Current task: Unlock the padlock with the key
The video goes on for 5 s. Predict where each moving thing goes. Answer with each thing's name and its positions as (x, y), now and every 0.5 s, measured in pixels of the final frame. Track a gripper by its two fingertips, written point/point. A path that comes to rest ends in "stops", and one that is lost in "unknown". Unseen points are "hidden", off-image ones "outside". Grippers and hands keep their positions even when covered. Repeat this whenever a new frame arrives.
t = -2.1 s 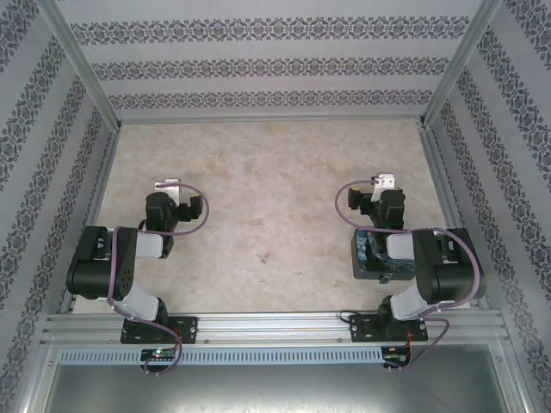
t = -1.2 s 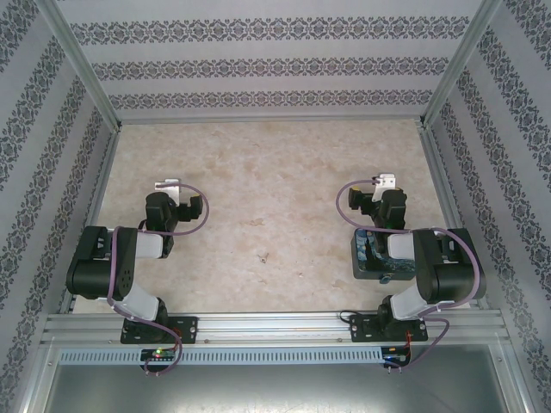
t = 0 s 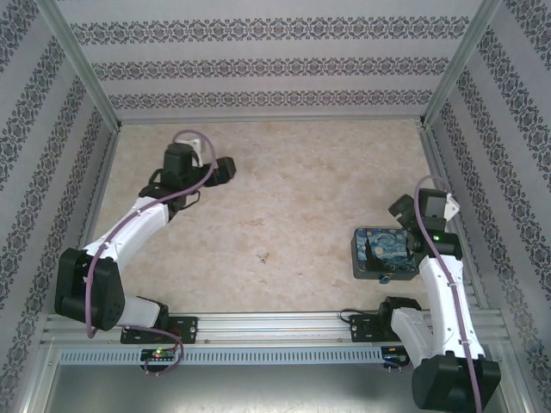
Starry Night tin box: (384, 253) (365, 251) (341, 247) (338, 246) (328, 240) (298, 221) (281, 213) stops
small blue padlock: (385, 279) (368, 276) (338, 273) (336, 271) (326, 265) (295, 243) (281, 237) (282, 237) (282, 237) hidden hidden
robot's left gripper: (204, 169)/(231, 164) (244, 188)/(271, 187) (268, 211)/(296, 212) (291, 239)/(318, 240) (301, 231)/(326, 226) (266, 206)/(288, 195) (253, 206)/(275, 194) (238, 202)/(260, 189) (222, 192)/(245, 179) (207, 201)/(231, 188) (203, 206)/(227, 192)
robot's right gripper: (404, 206)/(428, 231) (402, 231)/(421, 259) (354, 227)/(371, 251) (355, 224)/(372, 244) (352, 231)/(361, 242) (311, 203)/(322, 214) (295, 194)/(310, 210) (308, 181)/(329, 199) (316, 180)/(336, 194) (264, 251)/(280, 243) (254, 257)/(264, 249)

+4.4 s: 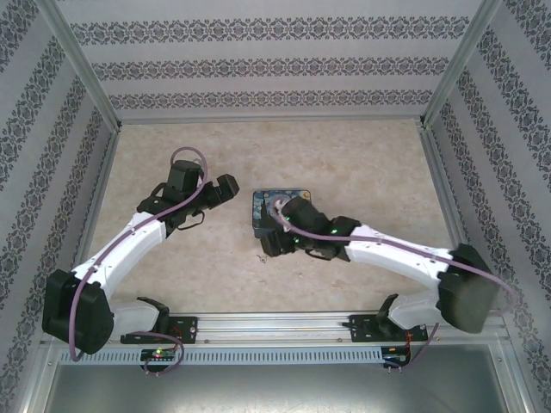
robot's left gripper: (210, 199)/(234, 187) (203, 205)/(227, 191) (204, 207)/(227, 193) (203, 210)/(227, 196) (204, 210)/(227, 196) (204, 211)/(227, 197) (206, 214)/(228, 199) (217, 211)/(235, 194) (250, 215)/(265, 202) (268, 219)/(277, 212) (273, 218)/(279, 213)
robot's right gripper: (266, 242)/(285, 234) (253, 256)/(264, 248) (257, 262)/(266, 253) (257, 262)/(265, 253) (259, 263)/(266, 255) (261, 264)/(267, 257) (262, 258)/(263, 258) (262, 239)/(262, 239) (272, 230)/(272, 229) stops

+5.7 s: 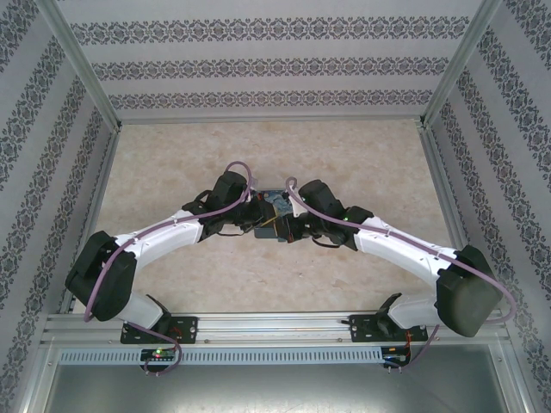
small keys on a ring: hidden (269, 202) (268, 194) (267, 185) (267, 179) (267, 178) (267, 178) (266, 179) (264, 180) (265, 181) (273, 182)
robot's left gripper: (277, 215)/(277, 215) (269, 192)/(269, 192) (268, 169)/(268, 169) (264, 164)/(265, 164) (264, 165)/(265, 165) (265, 165)/(265, 165) (264, 165)/(264, 165) (264, 164)/(264, 164) (263, 165)/(263, 165) (260, 167)/(261, 167) (243, 179)/(256, 172)
robot's right gripper: (276, 228)/(279, 227) (298, 201)/(312, 205) (285, 179)/(290, 186) (278, 174)/(281, 179) (269, 171)/(272, 175) (266, 173)/(268, 177) (267, 172)/(268, 175) (264, 173)/(266, 176) (265, 174)/(266, 175) (265, 175)/(265, 176) (278, 175)/(278, 175)

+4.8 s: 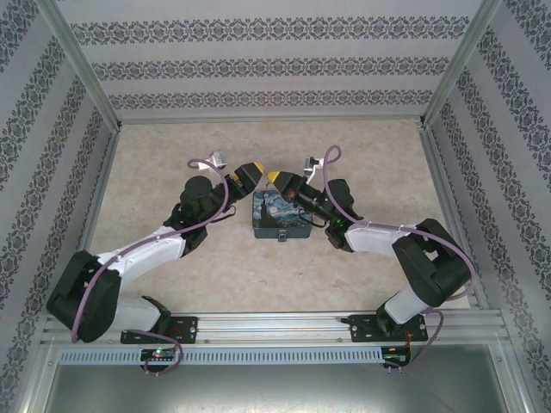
small keys on a ring: (268, 182) (281, 183) (282, 193) stops
robot's left gripper: (252, 172)/(261, 166) (242, 206)/(259, 201) (260, 248)/(280, 249) (270, 240)/(290, 245) (273, 233)/(293, 241) (279, 229)/(298, 237) (284, 229)/(302, 232) (284, 230)/(299, 230) (283, 231)/(297, 230) (283, 228)/(294, 227) (283, 228)/(289, 227)
robot's right gripper: (270, 175)/(270, 175) (285, 181)/(285, 181) (286, 192)/(287, 193) (286, 197)/(286, 198) (286, 195)/(286, 195) stops

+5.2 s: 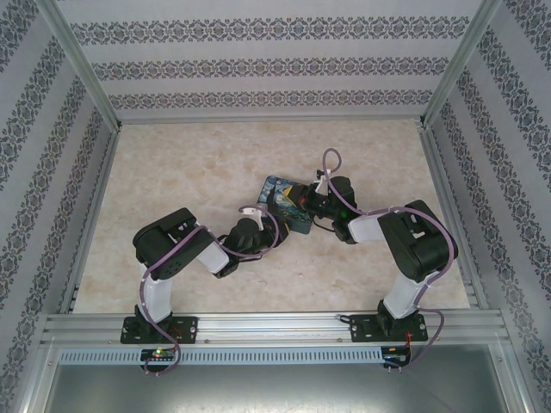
small keys on a ring: (282, 194) (287, 189) (296, 204) (306, 235) (309, 242) (304, 239) (301, 236) (300, 234) (300, 231) (299, 229) (298, 226)
robot's left gripper: (283, 228)/(287, 227) (286, 227)/(287, 226) (286, 228)/(287, 227) (290, 229)/(291, 229) (294, 227)/(294, 226) (293, 227)/(294, 226) (293, 227)/(294, 226) (293, 227)/(294, 226) (292, 226)/(293, 225) (292, 221)/(293, 220) (291, 219)/(292, 218)
robot's right gripper: (286, 192)/(286, 192) (288, 191)/(288, 191) (302, 203)/(302, 203) (312, 240)/(313, 240) (313, 242)/(314, 242) (306, 238)/(306, 238) (304, 234)/(304, 235) (302, 233)/(303, 233) (301, 231)/(302, 232) (301, 226)/(301, 226) (301, 223)/(301, 223)

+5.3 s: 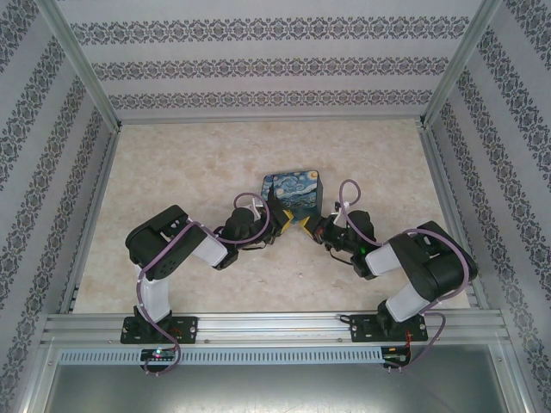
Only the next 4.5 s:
Starry Night tin box: (293, 197) (292, 195) (290, 194) (288, 190) stops
small keys on a ring: (298, 224) (297, 221) (297, 219) (296, 215) (297, 215) (298, 217) (299, 219) (309, 223) (314, 221) hidden
robot's right gripper: (302, 221)/(302, 222) (301, 219)/(301, 220) (300, 217)/(301, 217) (299, 213)/(299, 214) (301, 206)/(301, 207) (301, 202)/(301, 202) (301, 215)/(301, 215) (313, 219)/(314, 219) (318, 216)/(318, 217) (322, 219)/(322, 219)

